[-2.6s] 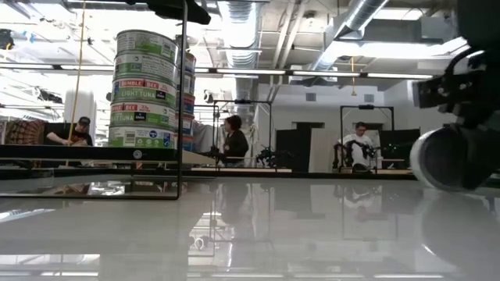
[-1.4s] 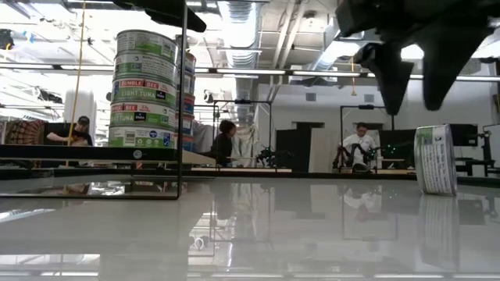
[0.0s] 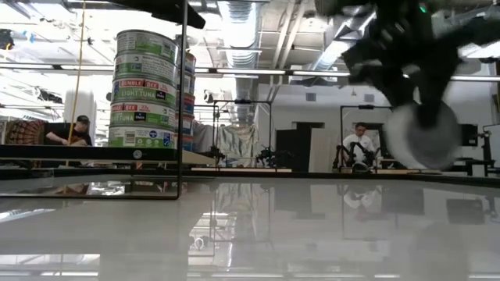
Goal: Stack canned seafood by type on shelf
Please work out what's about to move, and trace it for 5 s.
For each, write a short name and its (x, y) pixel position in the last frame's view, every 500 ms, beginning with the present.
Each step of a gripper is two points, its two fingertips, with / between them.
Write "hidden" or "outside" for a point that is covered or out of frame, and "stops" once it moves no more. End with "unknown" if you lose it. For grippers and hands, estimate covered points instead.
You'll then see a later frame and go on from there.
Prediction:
green tuna can: (423, 135) hidden hidden hidden hidden hidden hidden hidden (147, 20) stops
robot's left gripper: (197, 22)/(175, 13) outside/(187, 4) outside outside outside outside outside (151, 12)/(143, 23) (154, 8)/(140, 27) outside/(131, 12) (148, 2)/(125, 17)
robot's right gripper: (436, 128)/(415, 129) (315, 2)/(310, 18) outside outside outside outside outside stops

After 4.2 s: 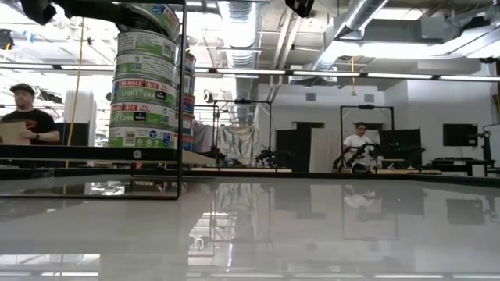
blue and pink salmon can: hidden hidden hidden hidden hidden hidden hidden (359, 173) (359, 173) (361, 173) (360, 160)
robot's left gripper: (153, 1)/(137, 22) (149, 2)/(128, 19) (153, 7)/(130, 21) outside outside outside outside outside outside stops
robot's right gripper: outside outside outside outside outside/(486, 117) outside outside/(486, 160) (384, 137)/(378, 129) (359, 153)/(351, 141) (371, 172)/(368, 167) (382, 178)/(381, 177)

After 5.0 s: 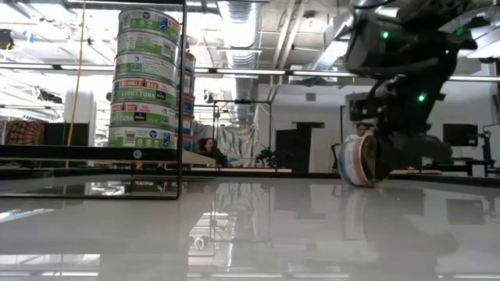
blue and pink salmon can: (360, 160) (356, 161) (356, 161) (357, 161) (360, 161) (362, 161) (365, 161) (367, 162) (368, 162) (368, 162) (355, 132)
robot's right gripper: (382, 178)/(381, 177) (394, 144)/(386, 140) (340, 122)/(322, 115) (354, 144)/(329, 142) (381, 147)/(349, 148) (356, 129)/(345, 122) (354, 113)/(369, 110) (346, 126)/(375, 122) (343, 141)/(376, 136) (347, 162)/(379, 158) (352, 171)/(373, 168)

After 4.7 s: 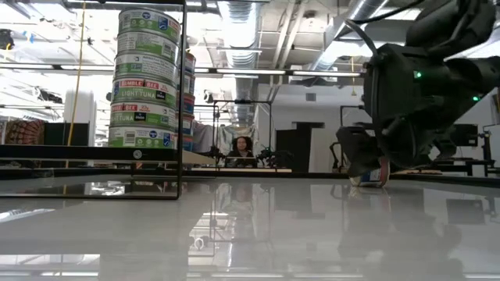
blue and pink salmon can: (369, 162) (346, 112) (324, 63) (281, 24) (264, 7) (263, 5) (263, 2) hidden (196, 11) (182, 28) (177, 34)
robot's left gripper: outside outside outside outside outside outside outside outside (188, 3)/(189, 11) (182, 18)/(175, 30) (180, 29)/(172, 41)
robot's right gripper: (349, 172)/(378, 169) (355, 169)/(371, 165) (325, 81)/(334, 76) (272, 14)/(278, 16) (261, 5)/(266, 8) (260, 3)/(265, 6) (261, 3)/(266, 6) (270, 8)/(280, 6) outside outside outside

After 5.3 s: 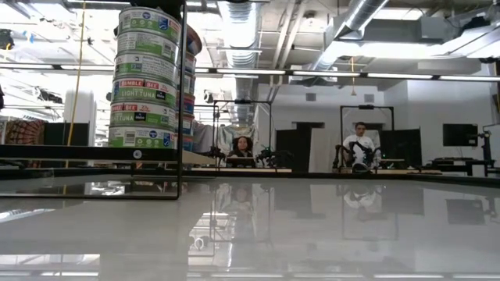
robot's left gripper: (180, 34)/(171, 45) (181, 30)/(171, 45) (178, 32)/(168, 47) (178, 31)/(166, 47) (178, 26)/(163, 47) (176, 22)/(163, 41) (170, 29)/(157, 46) (170, 34)/(157, 49) outside outside outside
robot's right gripper: outside outside outside outside outside outside outside outside outside/(329, 3) outside/(355, 0) outside

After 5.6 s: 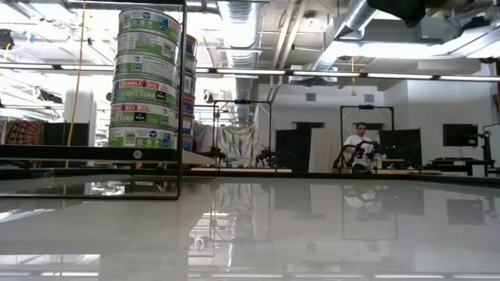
robot's left gripper: outside outside outside outside outside outside (110, 15)/outside (111, 27)/outside (118, 42)/(80, 15) (124, 70)/(98, 50) (125, 75)/(97, 56)
robot's right gripper: outside/(365, 3) outside outside/(373, 17) outside/(389, 20) outside/(403, 19) (414, 6)/(409, 25) (432, 1)/(426, 24) outside/(430, 24) (436, 1)/(430, 26) (436, 2)/(430, 27) (433, 6)/(429, 30)

